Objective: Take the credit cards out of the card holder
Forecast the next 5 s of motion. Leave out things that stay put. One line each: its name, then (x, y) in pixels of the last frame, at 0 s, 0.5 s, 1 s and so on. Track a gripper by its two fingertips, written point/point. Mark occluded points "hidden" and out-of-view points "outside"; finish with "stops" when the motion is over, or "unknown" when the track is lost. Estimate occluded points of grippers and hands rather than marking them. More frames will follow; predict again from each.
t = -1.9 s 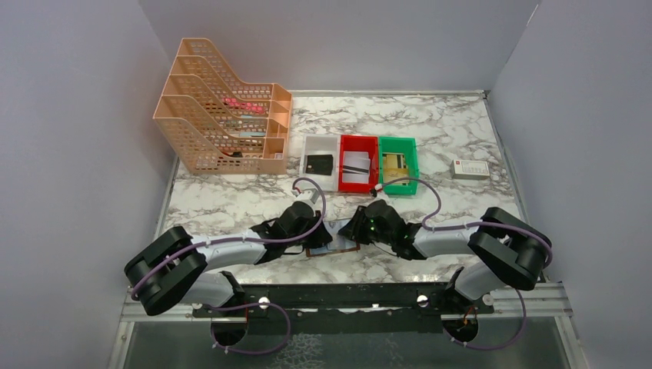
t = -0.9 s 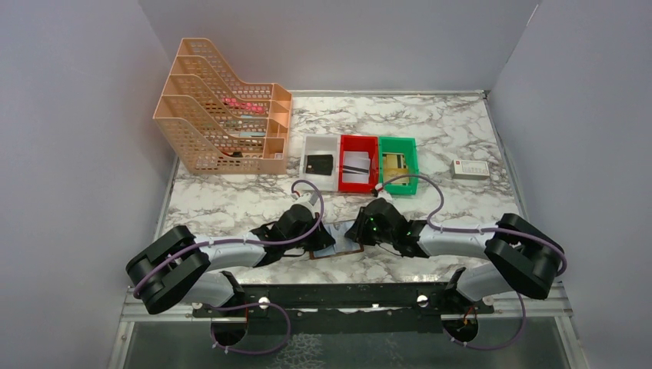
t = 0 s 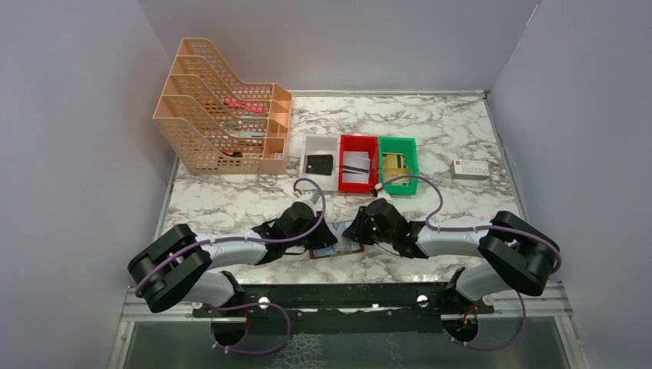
silver credit card: (343, 234) (342, 234) (338, 233) (330, 233) (324, 231) (327, 226) (334, 224) (339, 226) (344, 227) (352, 227) (363, 220)
robot's left gripper: (334, 240)/(338, 240) (335, 239)/(338, 239) (336, 237)/(336, 237) (325, 232)/(325, 232) (319, 232)/(319, 232) (325, 227)/(325, 227) (329, 225)/(329, 225) (333, 227)/(333, 227) (331, 228)/(334, 229) (317, 220)/(333, 222) (274, 188)/(303, 188)
robot's right gripper: (344, 234)/(348, 235) (344, 234)/(348, 235) (344, 232)/(348, 233) (346, 235)/(350, 236) (346, 238)/(356, 239) (345, 235)/(354, 235) (343, 231)/(350, 231) (342, 226)/(344, 226) (346, 228)/(346, 228) (354, 227)/(354, 227) (368, 221)/(368, 221)

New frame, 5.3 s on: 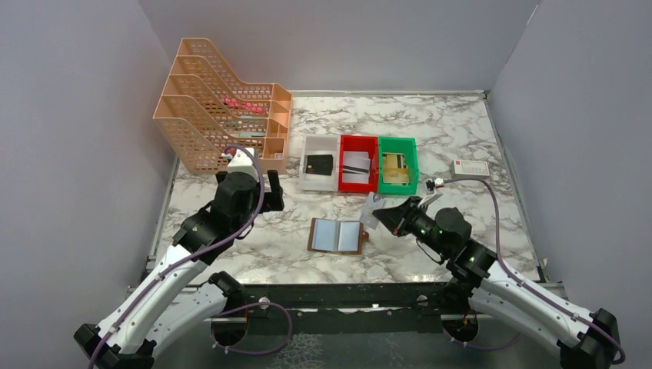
silver credit card: (372, 211) (386, 181) hidden hidden hidden hidden hidden (357, 169) stops
robot's left gripper: (249, 189)/(281, 189) (246, 195)/(278, 196) (243, 193)/(275, 193) (242, 193)/(274, 193) (243, 193)/(275, 193) (244, 193)/(276, 194) (244, 193)/(276, 194) (245, 193)/(276, 194) (242, 193)/(274, 193) (236, 192)/(268, 191) (235, 192)/(267, 190)
robot's right gripper: (375, 210)/(375, 210) (386, 182)/(386, 182) (366, 157)/(366, 157) (358, 156)/(358, 156) (361, 151)/(362, 150) (358, 153)/(358, 152) (357, 161)/(359, 158) (357, 157)/(360, 154) (326, 222)/(333, 217) (313, 240)/(331, 233) (316, 238)/(329, 234)

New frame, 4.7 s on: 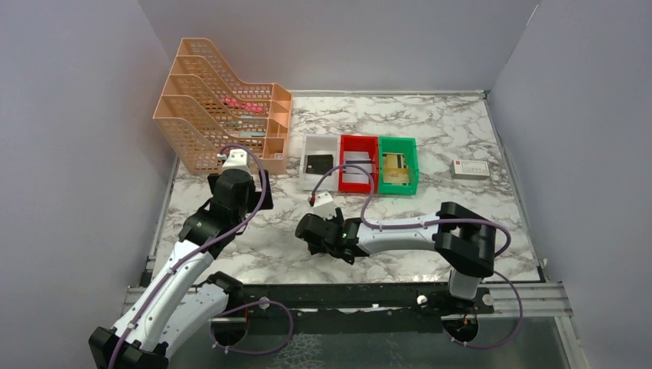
brown card holder: hidden (335, 240) (335, 244) (339, 250) (349, 250) (356, 249) (356, 249) (360, 248) (363, 248) (360, 246) (355, 248)
gold credit card: hidden hidden (326, 245) (330, 252) (340, 250) (346, 247) (346, 247) (350, 247) (353, 246) (350, 245) (345, 247)
robot's left gripper: (235, 192)/(266, 190) (235, 192)/(267, 190) (235, 192)/(267, 190) (266, 204)/(291, 202) (297, 224)/(314, 225) (317, 242)/(336, 246) (329, 241)/(343, 244) (335, 239)/(346, 241) (337, 237)/(348, 239) (335, 238)/(344, 240) (331, 238)/(341, 241)
robot's right gripper: (314, 240)/(333, 233) (322, 237)/(327, 235) (328, 241)/(328, 241) (330, 248)/(330, 248) (353, 247)/(353, 247) (353, 244)/(353, 244) (354, 244)/(354, 244) (363, 244)/(363, 244) (378, 248)/(381, 250) (372, 238)/(376, 240) (360, 238)/(364, 239)

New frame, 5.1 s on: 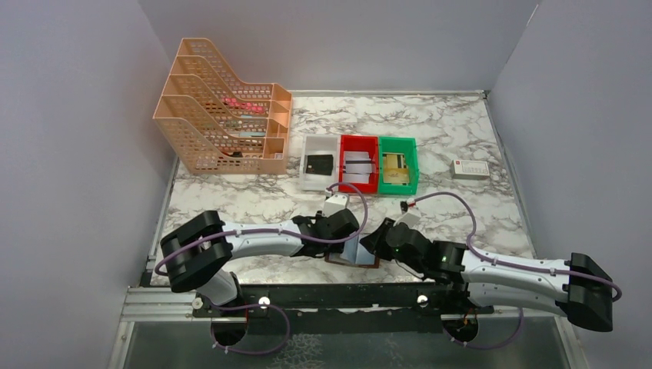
brown card holder: (354, 249) (356, 250) (358, 251) (352, 251) (348, 250) (348, 250) (346, 249) (343, 249) stops
robot's left gripper: (329, 239)/(340, 242) (334, 243)/(348, 248) (359, 252)/(367, 256) (347, 251)/(359, 256) (333, 245)/(347, 251) (288, 232)/(308, 233) (281, 229)/(303, 228) (282, 230)/(303, 229) (292, 231)/(313, 231) (297, 230)/(317, 231) (301, 231)/(321, 232)
robot's right gripper: (362, 239)/(366, 240) (376, 237)/(380, 239) (383, 238)/(387, 240) (372, 239)/(374, 240) (355, 242)/(358, 242) (329, 242)/(340, 241) (328, 248)/(344, 245) (334, 243)/(336, 242) stops

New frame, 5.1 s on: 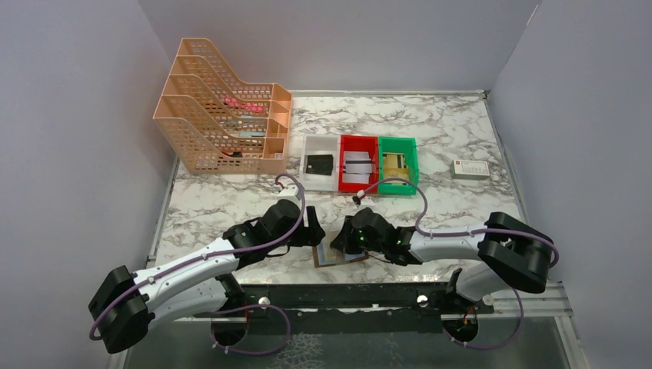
brown card holder: (340, 247) (339, 247) (343, 250) (344, 251) (348, 252) (353, 254) (354, 254) (354, 254) (342, 254) (334, 249) (333, 249)
gold credit card: (332, 248) (332, 246) (336, 248) (338, 249) (346, 252) (360, 257) (363, 258) (362, 258) (348, 255) (341, 248) (341, 248)
robot's left gripper: (305, 232)/(324, 233) (320, 239)/(332, 241) (332, 246)/(339, 247) (335, 249)/(341, 250) (344, 243)/(351, 244) (354, 249)/(364, 253) (337, 243)/(350, 246) (335, 241)/(348, 245) (335, 242)/(348, 246) (321, 244)/(336, 246) (322, 242)/(335, 244)
robot's right gripper: (332, 243)/(332, 243) (332, 242)/(333, 242) (335, 244)/(337, 245) (339, 243)/(348, 245) (363, 227)/(374, 231) (373, 230)/(383, 234) (366, 242)/(374, 243) (366, 250)/(376, 251) (350, 245)/(360, 245) (340, 239)/(349, 237) (342, 241)/(351, 241)

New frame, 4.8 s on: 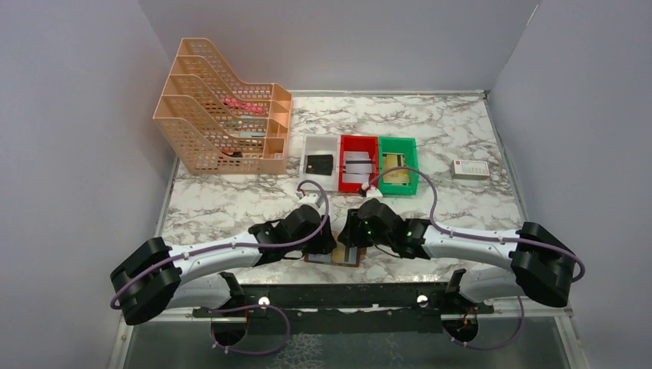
robot's right gripper: (339, 237)/(348, 236) (346, 247)/(354, 247) (346, 247)/(351, 247) (346, 246)/(351, 247) (346, 246)/(351, 247) (346, 246)/(350, 246) (346, 246)/(349, 246) (347, 246)/(348, 246) (347, 245)/(348, 245) (339, 247)/(340, 247) (339, 247)/(340, 247)

